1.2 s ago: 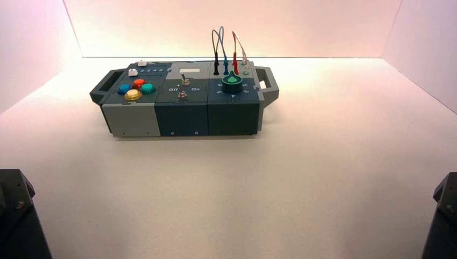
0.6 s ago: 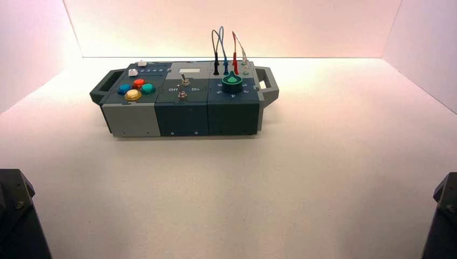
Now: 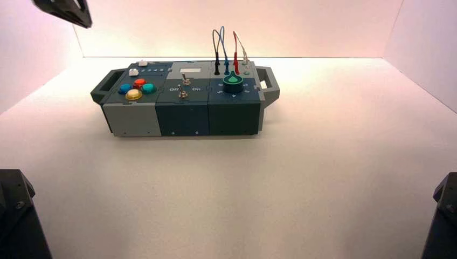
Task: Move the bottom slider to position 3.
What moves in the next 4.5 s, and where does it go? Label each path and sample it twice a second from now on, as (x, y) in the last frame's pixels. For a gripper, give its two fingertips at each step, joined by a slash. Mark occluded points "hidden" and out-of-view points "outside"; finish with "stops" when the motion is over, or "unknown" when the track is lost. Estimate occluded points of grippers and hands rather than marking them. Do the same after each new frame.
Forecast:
white slider knob: (134, 72) (134, 72) (134, 72) (134, 72) (136, 72) (138, 72) (141, 72) (143, 72) (145, 72) (147, 72)
robot's left gripper: (83, 21)/(86, 21) (113, 61)/(114, 61) (121, 65)/(121, 65) (125, 64)/(125, 64) (126, 68)/(126, 68) (130, 68)/(130, 68) (134, 69)/(134, 69) (138, 70)/(138, 70) stops

